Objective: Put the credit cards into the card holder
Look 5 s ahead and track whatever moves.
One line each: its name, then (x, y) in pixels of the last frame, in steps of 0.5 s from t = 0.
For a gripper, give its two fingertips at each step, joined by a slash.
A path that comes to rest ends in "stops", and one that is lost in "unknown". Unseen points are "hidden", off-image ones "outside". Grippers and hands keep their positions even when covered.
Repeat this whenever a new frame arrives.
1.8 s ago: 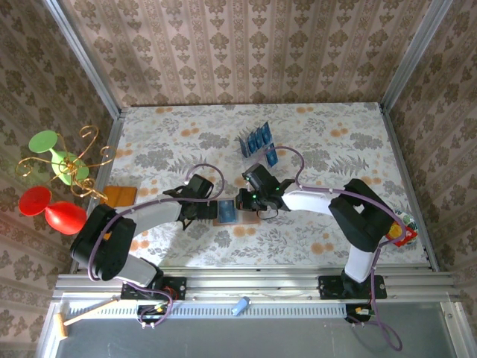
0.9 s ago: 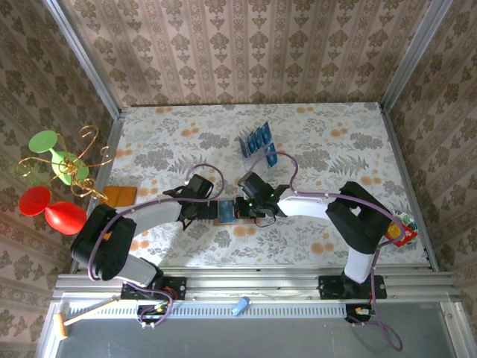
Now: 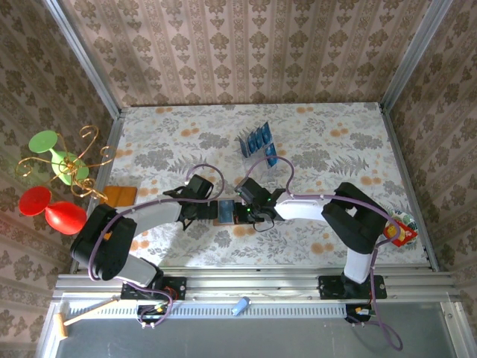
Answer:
robot's left gripper: (186, 209)/(211, 210) (186, 209)/(211, 210) (186, 209)/(211, 210) (182, 209)/(208, 209) (185, 206)/(211, 206) (202, 197)/(225, 198) (209, 199)/(231, 200) (212, 200)/(234, 201) (218, 195)/(238, 195) (233, 195)/(252, 195) (239, 200)/(258, 199)
robot's right gripper: (235, 218)/(236, 218) (233, 219)/(233, 219) (234, 212)/(235, 212) (238, 206)/(239, 206) (250, 204)/(258, 205) (262, 211)/(274, 211) (267, 211)/(268, 211) (266, 210)/(267, 210) (265, 211)/(265, 211) (263, 210)/(264, 210) (261, 210)/(267, 210)

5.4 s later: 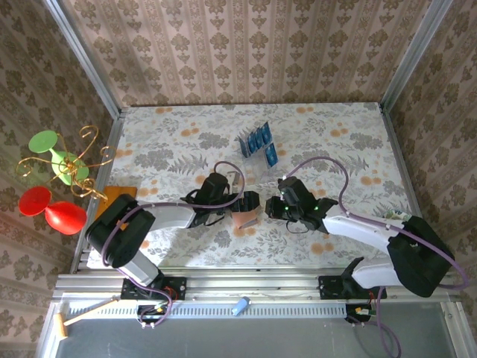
robot's left gripper: (239, 199)/(258, 198) (236, 198)/(255, 197) (226, 189)/(246, 186) (207, 194)/(231, 196) (206, 200)/(230, 205) stops
robot's right gripper: (267, 207)/(269, 207) (252, 214)/(253, 214) (250, 217)/(251, 217) (249, 216)/(250, 217) (249, 216)/(250, 217) (249, 217)/(250, 217) (249, 217)/(250, 217) (248, 214)/(249, 214) (255, 193)/(264, 194) (255, 199)/(264, 197) (257, 201)/(260, 201)

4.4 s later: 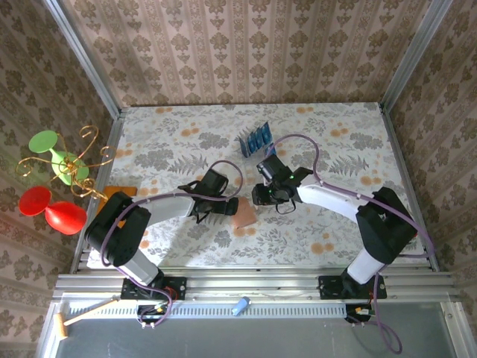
robot's right gripper: (256, 198)/(266, 198) (256, 201)/(261, 200) (258, 201)/(258, 201) (246, 200)/(246, 200) (242, 205)/(243, 205) (244, 205)/(245, 205) (245, 206)/(245, 206) (243, 207)/(244, 207) (241, 209)/(242, 209) (241, 209)/(242, 209) (240, 207)/(250, 207)

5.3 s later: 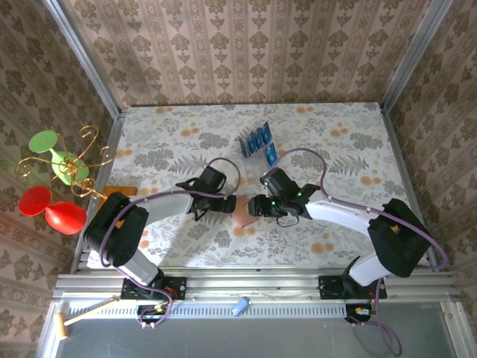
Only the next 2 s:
robot's left gripper: (205, 198)/(229, 203) (196, 168)/(222, 171) (165, 162)/(192, 164) (142, 167)/(169, 167) (144, 169)/(170, 170)
robot's right gripper: (251, 209)/(262, 209) (281, 191)/(305, 197) (323, 168)/(351, 177) (333, 169)/(360, 174) (330, 170)/(356, 175)

